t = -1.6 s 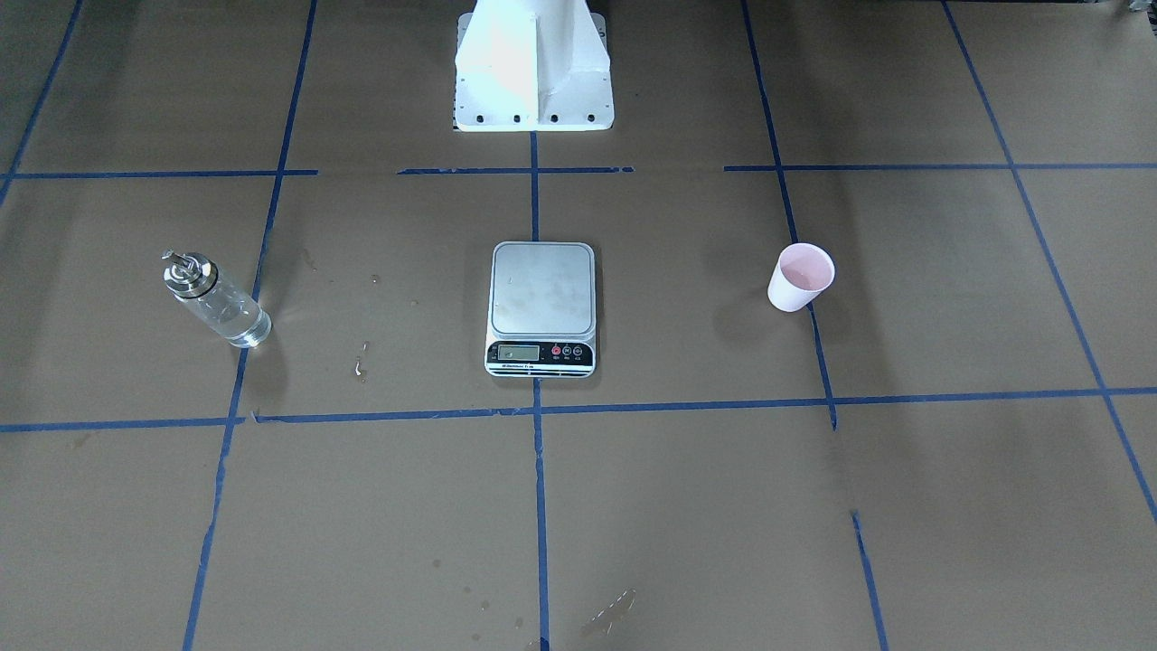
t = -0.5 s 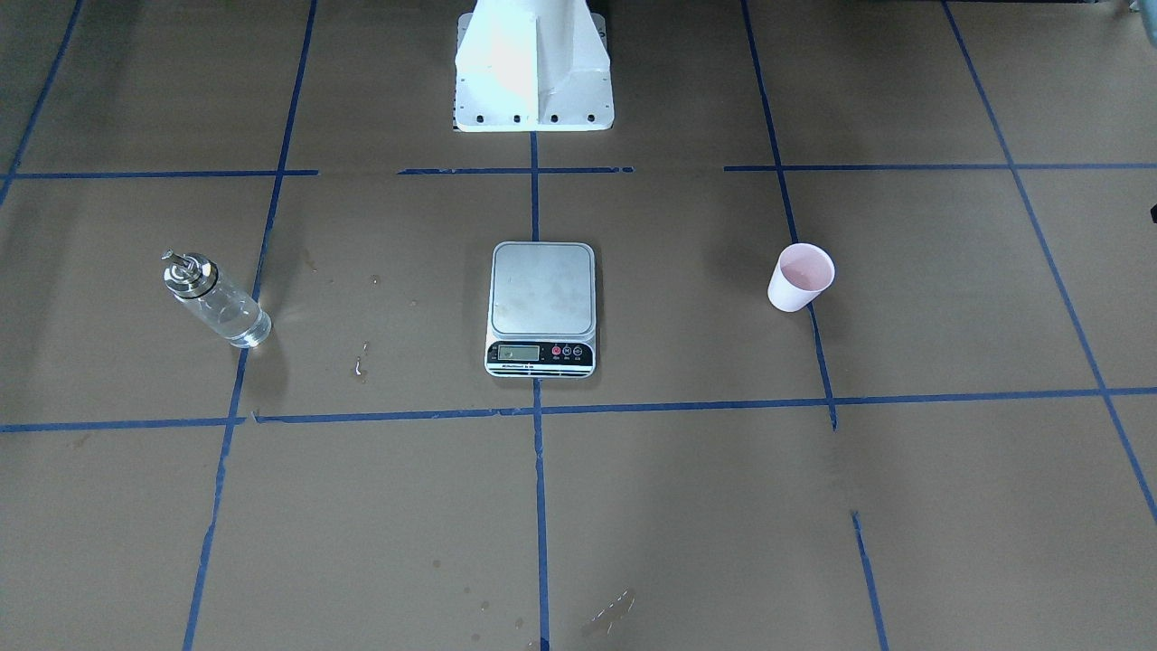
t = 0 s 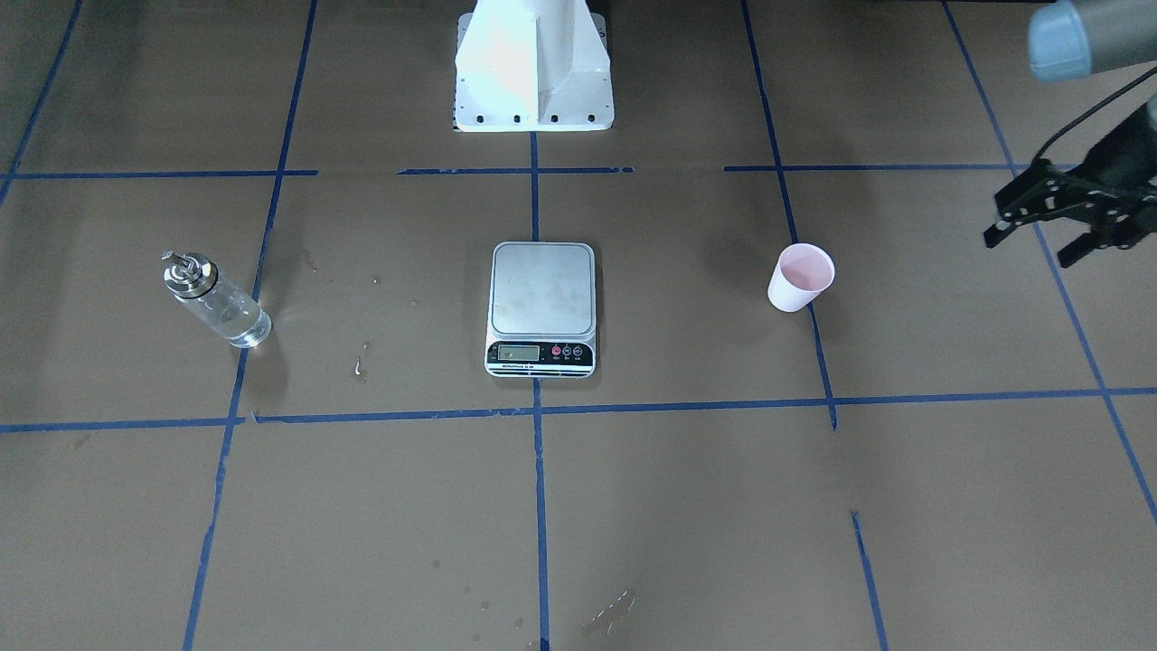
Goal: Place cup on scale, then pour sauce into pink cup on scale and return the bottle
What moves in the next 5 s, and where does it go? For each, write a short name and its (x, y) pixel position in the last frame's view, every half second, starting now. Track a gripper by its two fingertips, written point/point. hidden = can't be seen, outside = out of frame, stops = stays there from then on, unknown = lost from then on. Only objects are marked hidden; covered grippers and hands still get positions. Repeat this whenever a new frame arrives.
pink plastic cup: (799, 277) (799, 277) (799, 277) (799, 277) (796, 276) (787, 274) (710, 270) (634, 266) (562, 263) (545, 271) (541, 272)
robot's left gripper: (1063, 263)/(993, 243) (903, 260)/(846, 261) (874, 263)/(818, 268) (863, 264)/(808, 269) (851, 266)/(799, 271) (816, 271)/(811, 272) (798, 226)/(796, 227) (679, 226)/(677, 227) (585, 252)/(583, 253) (567, 262)/(565, 263) (563, 260)/(561, 260)

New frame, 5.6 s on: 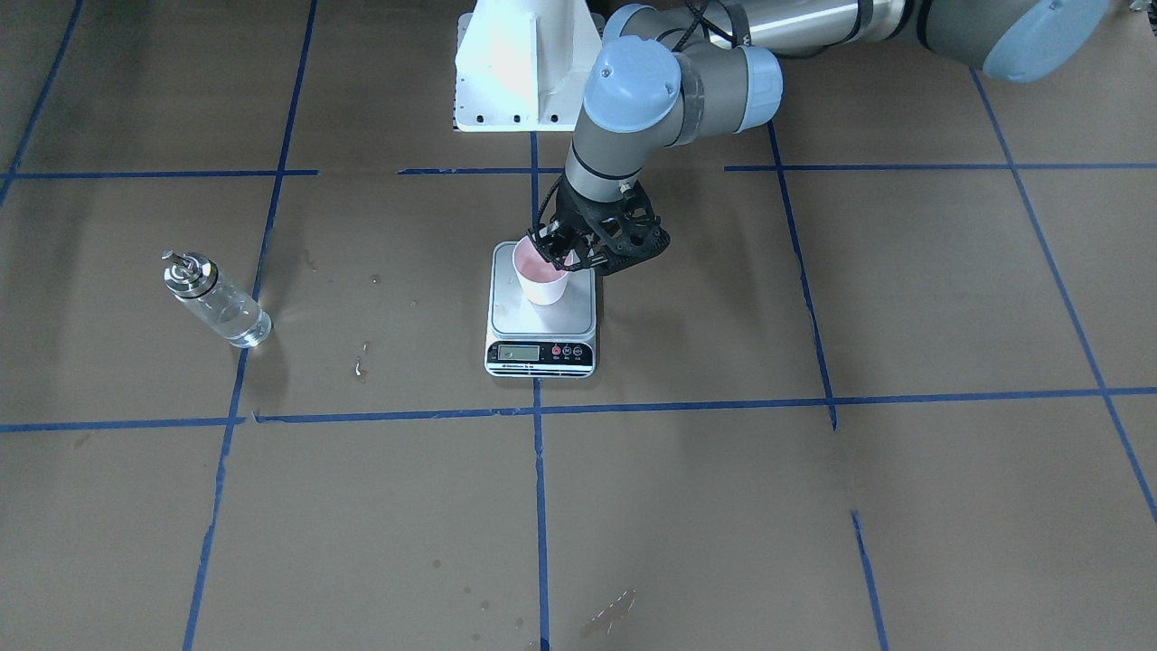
robot's left gripper: (576, 255)/(556, 262) (604, 226)/(544, 243) (668, 225)/(600, 238) (781, 255)/(708, 262) (890, 271)/(811, 272) (990, 286)/(905, 278) outside/(1065, 269) outside/(1113, 269) outside/(1130, 282) stops
robot's right gripper: outside outside outside (55, 101)/outside (190, 122)/(117, 125) (245, 164)/(175, 162) (258, 222)/(192, 220) (250, 249)/(183, 248) (253, 266)/(185, 264) (259, 293)/(190, 289) (258, 304)/(189, 299)

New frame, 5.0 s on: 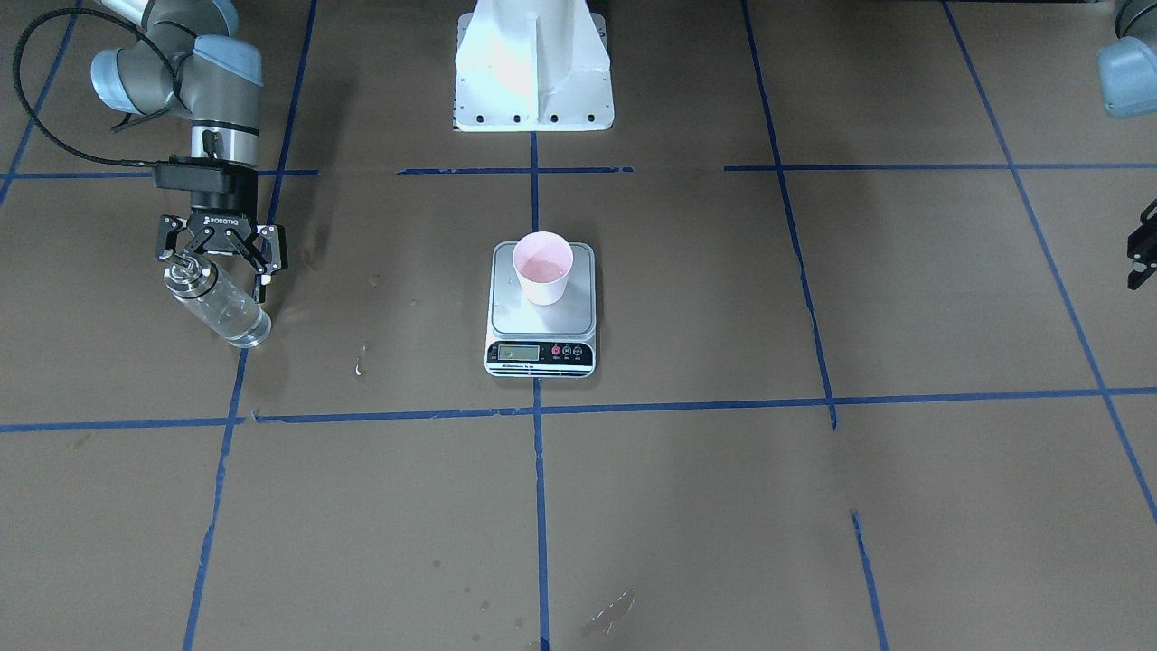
clear glass bottle with metal spout: (219, 302) (217, 303) (215, 303) (217, 303) (229, 299) (242, 296) (258, 292) (280, 287) (317, 281) (378, 271) (383, 267)
robot's left gripper: outside/(1136, 286) outside/(1135, 287) outside/(1135, 290) outside/(1135, 293) outside/(1135, 294) outside/(1138, 293) outside outside outside outside outside
robot's right gripper: (258, 304)/(189, 299) (264, 310)/(194, 305) (259, 326)/(188, 320) (254, 333)/(188, 328) (247, 339)/(193, 337) (281, 327)/(223, 331) (306, 318)/(241, 324) (298, 318)/(229, 318) (340, 324)/(282, 320) (395, 307)/(354, 293) (399, 309)/(369, 291)

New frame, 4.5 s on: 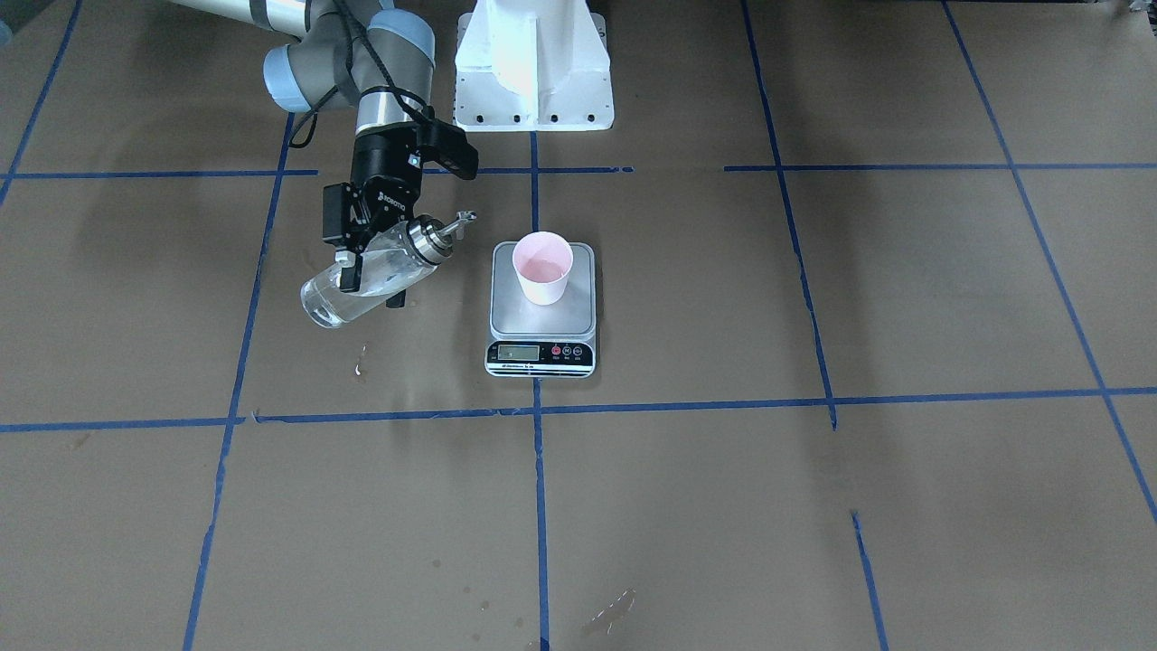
clear glass bottle with metal spout: (378, 271) (383, 267) (387, 263) (391, 257) (394, 244) (397, 230) (399, 221) (398, 222) (403, 232) (409, 244) (418, 249)
robot's right gripper: (395, 307)/(354, 293) (399, 309)/(369, 291) (393, 303)/(376, 281) (391, 296)/(385, 270) (396, 287)/(400, 259) (393, 271)/(409, 241) (385, 256)/(412, 227) (384, 260)/(401, 228) (389, 276)/(390, 245) (408, 283)/(395, 254) (426, 286)/(402, 262)

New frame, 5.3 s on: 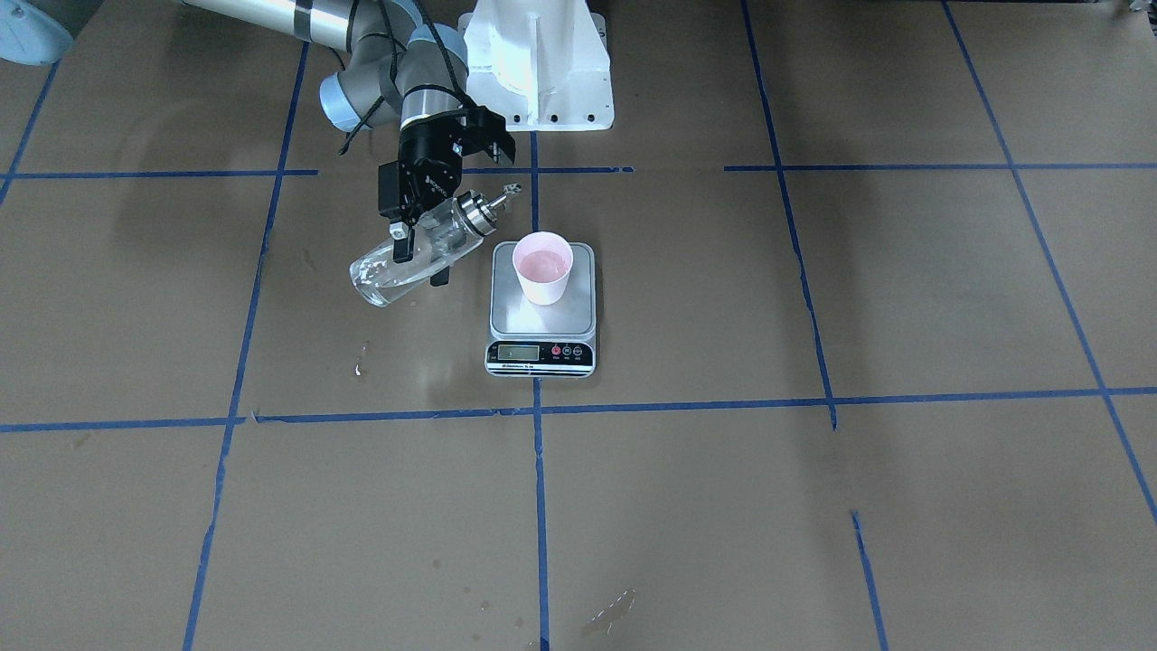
clear glass bottle with metal spout: (425, 248) (389, 252) (353, 256) (319, 262) (291, 274) (259, 283) (239, 287) (230, 289) (220, 291) stops
robot's right gripper: (439, 283)/(407, 262) (435, 276)/(388, 263) (385, 285)/(332, 282) (353, 290)/(300, 295) (327, 301)/(275, 307) (287, 314)/(235, 318) (257, 317)/(205, 320) (254, 320)/(203, 323) (254, 318)/(204, 323) (248, 315)/(199, 319) (242, 315)/(192, 319)

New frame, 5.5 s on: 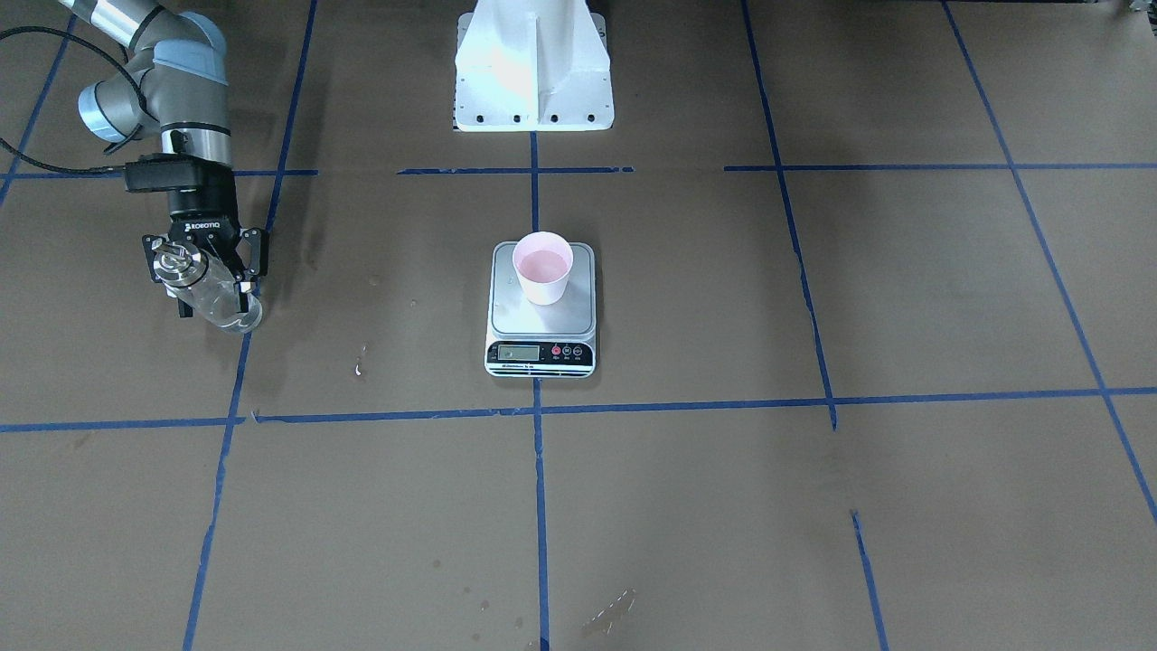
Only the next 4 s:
robot's right gripper: (242, 315)/(193, 319) (246, 314)/(195, 318) (256, 307)/(186, 313) (261, 307)/(191, 313) (253, 294)/(183, 301) (249, 278)/(176, 284) (250, 269)/(178, 276) (234, 245)/(163, 253) (245, 185)/(172, 189)

